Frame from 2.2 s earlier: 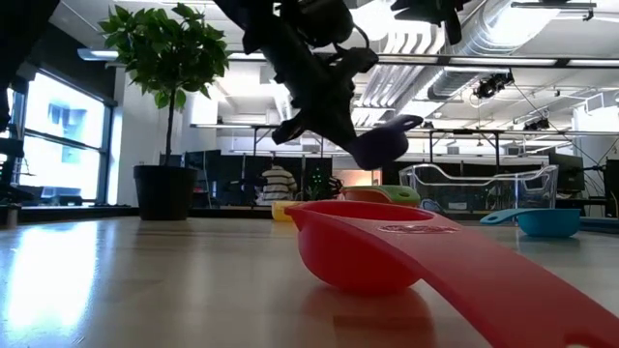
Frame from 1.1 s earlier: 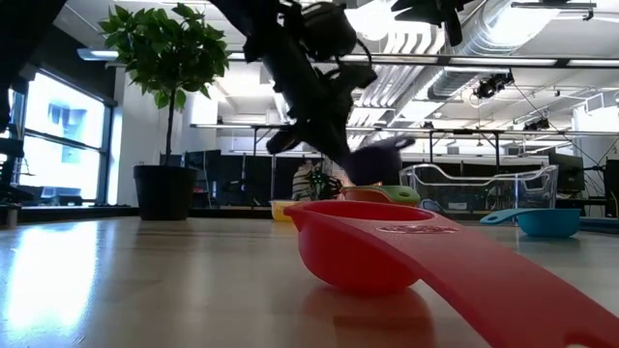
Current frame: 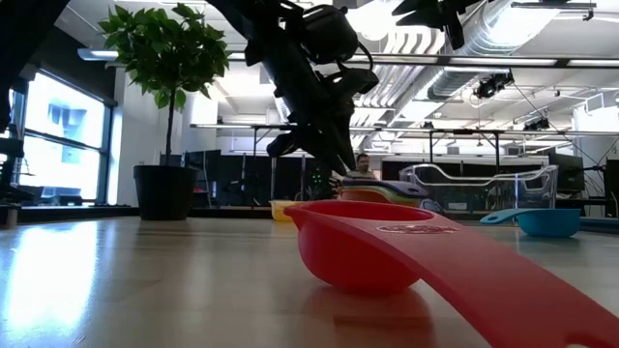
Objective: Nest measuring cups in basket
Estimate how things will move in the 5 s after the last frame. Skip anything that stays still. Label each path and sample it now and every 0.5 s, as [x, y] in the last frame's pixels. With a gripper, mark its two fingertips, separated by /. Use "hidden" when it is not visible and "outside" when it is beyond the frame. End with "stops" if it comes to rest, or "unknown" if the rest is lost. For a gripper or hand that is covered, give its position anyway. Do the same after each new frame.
robot's left gripper: [343, 175]/[350, 171] [347, 142]/[353, 136] [310, 47]/[314, 39] outside outside outside outside [229, 27]/[232, 22] [236, 34]/[239, 29] [236, 38]/[241, 34] [235, 39]/[241, 35]
robot's right gripper: [391, 16]/[393, 24] [404, 43]/[407, 50] [406, 58]/[411, 66] [406, 112]/[415, 120] [424, 168]/[435, 174] [422, 198]/[434, 202] [412, 191]/[424, 196] [386, 109]/[395, 116] [354, 70]/[358, 77] [354, 52]/[356, 57] [340, 48]/[343, 52]

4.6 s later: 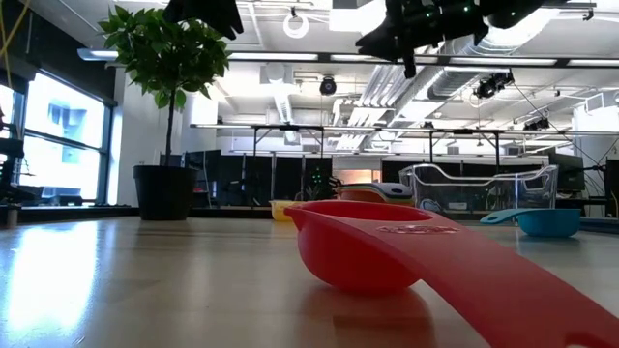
robot's right gripper: [355, 44]/[357, 49] [334, 58]/[337, 63] [307, 116]/[312, 120] [300, 151]/[305, 154] [301, 170]/[307, 175] [290, 165]/[296, 172] [287, 168]/[295, 174] [296, 193]/[304, 199] [300, 197]/[308, 202] [301, 205]/[309, 211] [309, 210]/[309, 211]

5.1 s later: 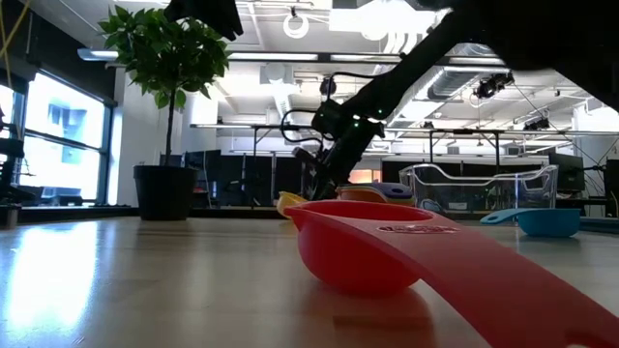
yellow measuring cup: [295, 206] [307, 172] [330, 135] [368, 124] [414, 108] [439, 114] [424, 105] [402, 133] [380, 161] [377, 178] [380, 189]
robot's right gripper: [307, 210]/[308, 210] [316, 174]/[316, 174] [339, 137]/[339, 137] [376, 123]/[376, 123] [423, 103]/[423, 103] [448, 108]/[448, 108] [440, 109]/[440, 109] [400, 141]/[400, 141] [395, 163]/[395, 163] [398, 176]/[398, 176] [392, 174]/[402, 177]

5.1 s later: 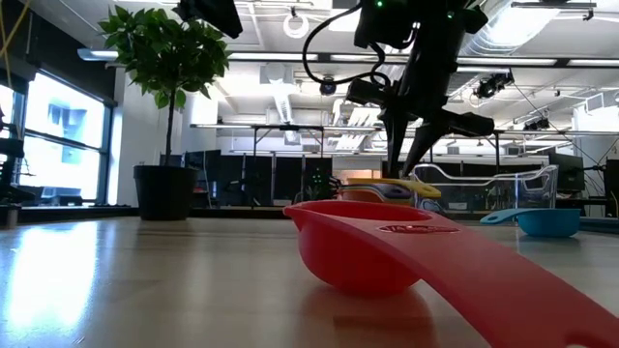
robot's left gripper: [238, 37]/[240, 33] [238, 37]/[240, 33] [238, 37]/[240, 33] [238, 37]/[240, 33] [238, 37]/[240, 33] [232, 51]/[234, 47] [226, 63]/[228, 59] [225, 58]/[226, 55] [225, 58]/[226, 55] [228, 57]/[229, 53] [246, 46]/[247, 42]
robot's right gripper: [392, 174]/[402, 177] [422, 173]/[435, 176] [425, 192]/[439, 196] [401, 183]/[414, 189] [409, 194]/[423, 199] [388, 199]/[402, 205] [410, 186]/[424, 191] [492, 175]/[508, 176] [555, 166]/[573, 165] [592, 163]/[612, 161] [576, 199]/[594, 201]

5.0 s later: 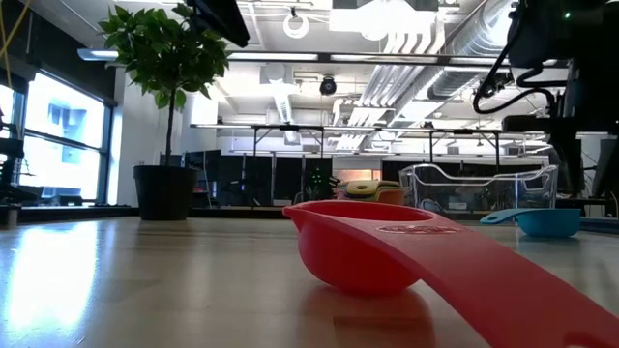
blue measuring cup: [543, 221] [543, 221] [522, 198] [500, 173] [450, 125] [405, 121] [378, 145] [370, 157] [370, 170] [370, 177] [370, 184]
robot's right gripper: [577, 198]/[594, 199] [569, 214]/[586, 216] [580, 216]/[584, 217] [544, 186]/[544, 186] [470, 121]/[470, 121] [406, 114]/[406, 114] [392, 147]/[392, 147] [383, 158]/[383, 158] [385, 168]/[385, 168] stops

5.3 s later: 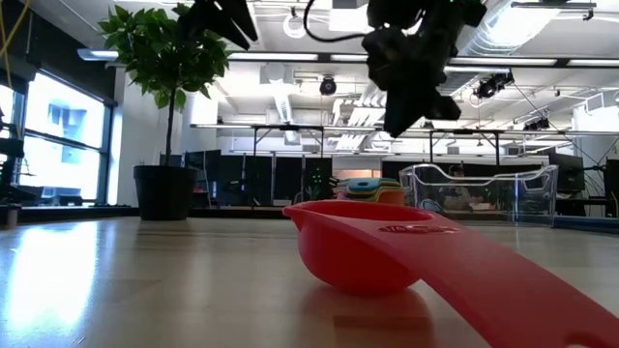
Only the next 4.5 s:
red measuring cup: [440, 269] [439, 269] [439, 269] [438, 269] [437, 269] [436, 270] [436, 270] [436, 270] [376, 254] [285, 193]
robot's left gripper: [250, 47]/[255, 41] [246, 27]/[251, 18] outside outside [305, 96]/[329, 61] [299, 181]/[329, 154] [284, 204]/[315, 181] [282, 246]/[314, 227] [279, 271]/[299, 264] [288, 252]/[289, 251]
robot's right gripper: [387, 134]/[391, 138] [401, 97]/[406, 103] [431, 70]/[438, 77] [474, 74]/[481, 80] [500, 88]/[507, 93] [516, 96]/[521, 100] [516, 96]/[521, 100] [515, 95]/[520, 99] [511, 93]/[516, 98] [503, 90]/[509, 95]

